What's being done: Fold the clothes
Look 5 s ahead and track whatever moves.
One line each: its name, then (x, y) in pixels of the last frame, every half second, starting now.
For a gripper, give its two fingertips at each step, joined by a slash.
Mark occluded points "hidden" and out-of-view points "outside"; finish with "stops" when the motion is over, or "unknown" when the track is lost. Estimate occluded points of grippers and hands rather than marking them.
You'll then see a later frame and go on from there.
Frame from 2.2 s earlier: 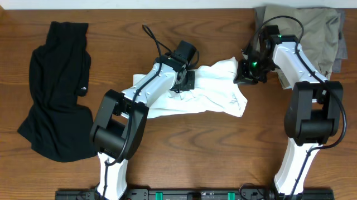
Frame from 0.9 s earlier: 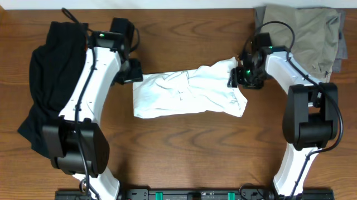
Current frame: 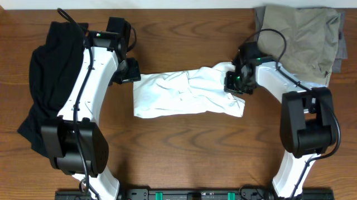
white printed T-shirt: (192, 92) (225, 92) (209, 93) (193, 93) (183, 93) (182, 92) (181, 90) (181, 90) (181, 90) (181, 90) (186, 88)
robot's left gripper: (113, 81)/(133, 78) (113, 80)/(134, 77) (112, 79)/(132, 76) (112, 78)/(133, 75) (108, 73)/(127, 69) (106, 76)/(125, 70) (116, 82)/(135, 76) (117, 76)/(135, 70) (116, 76)/(135, 70) (116, 76)/(135, 70) (114, 74)/(132, 68)
robot's right gripper: (229, 91)/(229, 91) (261, 86)/(261, 86) (227, 70)/(227, 70) (184, 81)/(184, 81) (163, 98)/(170, 95) (178, 84)/(196, 79) (202, 73)/(225, 72) (202, 96)/(202, 96) (205, 99)/(205, 99) (210, 98)/(210, 98) (220, 66)/(222, 66)

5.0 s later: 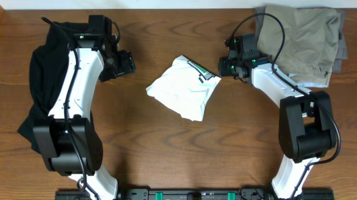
white printed T-shirt: (186, 88) (186, 88) (186, 88) (186, 88) (186, 88) (186, 88) (186, 88) (187, 87) (185, 78) (194, 43) hidden
robot's left gripper: (114, 74)/(132, 68) (80, 77)/(103, 67) (61, 84)/(83, 71) (61, 84)/(83, 72) (64, 89)/(85, 77) stops
robot's right gripper: (220, 66)/(222, 66) (187, 69)/(205, 59) (158, 99)/(173, 78) (162, 111)/(172, 91) (168, 105)/(174, 92) (170, 108)/(177, 93) (171, 111)/(179, 95) (179, 104)/(180, 101) (175, 93)/(175, 92) (194, 45)/(195, 44) (246, 10)/(247, 10)

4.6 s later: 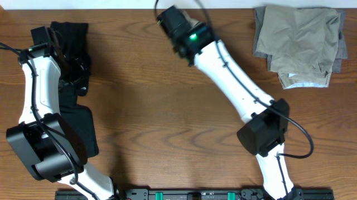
white printed T-shirt: (196, 34) hidden hidden hidden hidden (311, 31) (306, 32) (303, 32) (301, 32) stops
robot's right gripper: (202, 38)/(203, 37) (261, 7)/(263, 6) outside (351, 0)/(352, 0) (325, 18)/(326, 17) (276, 22)/(296, 19) (252, 22)/(275, 17) outside (289, 23)/(314, 23) (286, 31)/(311, 31) (305, 13)/(334, 14)

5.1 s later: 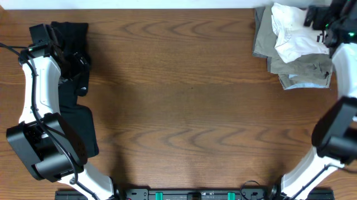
robot's left gripper: (61, 83)/(84, 69) (61, 83)/(84, 69) (61, 83)/(84, 69) (61, 83)/(84, 69) (61, 83)/(84, 69) (61, 83)/(84, 69) (61, 83)/(84, 69) (61, 83)/(84, 69) (61, 83)/(84, 69) (61, 83)/(84, 69) (60, 66)/(87, 52)
robot's right gripper: (312, 5)/(344, 6) (268, 0)/outside (190, 39)/(214, 20) (205, 35)/(234, 24) (244, 44)/(279, 33) (260, 91)/(292, 87) (258, 108)/(288, 106) (262, 111)/(293, 110) stops

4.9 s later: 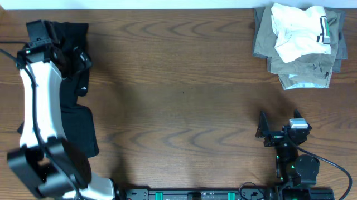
robot's left gripper: (60, 76)/(85, 61) (83, 52)/(115, 49) (93, 91)/(124, 91) (93, 105)/(124, 105) (92, 106)/(124, 107) (98, 111)/(127, 112) stops

